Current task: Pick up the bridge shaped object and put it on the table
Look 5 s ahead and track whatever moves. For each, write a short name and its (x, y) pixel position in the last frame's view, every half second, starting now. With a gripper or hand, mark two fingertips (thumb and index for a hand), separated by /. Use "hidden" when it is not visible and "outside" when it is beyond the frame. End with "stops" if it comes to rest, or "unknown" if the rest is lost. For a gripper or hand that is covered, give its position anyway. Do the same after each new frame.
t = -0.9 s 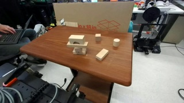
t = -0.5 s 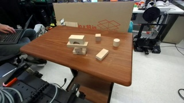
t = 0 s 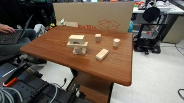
gripper: outside outside outside outside outside (72, 20)/(44, 18) (85, 29)/(59, 27) (85, 32)/(62, 31) (85, 34)/(64, 33) (86, 37)/(67, 37) (83, 38)/(69, 38)

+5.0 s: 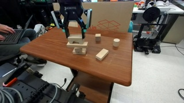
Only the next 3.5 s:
wooden bridge-shaped block: (76, 39) (75, 25) (80, 19) (81, 27) (82, 36) (83, 41) stops
human hand on the left: (1, 40)/(5, 38) (1, 39)/(5, 38) (1, 39)/(5, 38) (1, 39)/(4, 38) (1, 39)/(4, 38) (0, 39)/(1, 37) outside outside
gripper: (83, 38)/(69, 38) (83, 24)/(69, 24) (87, 18)/(74, 18) (88, 27)/(76, 26) (88, 36)/(77, 35) (89, 41)/(76, 39) (84, 30)/(69, 27) (79, 16)/(62, 13)

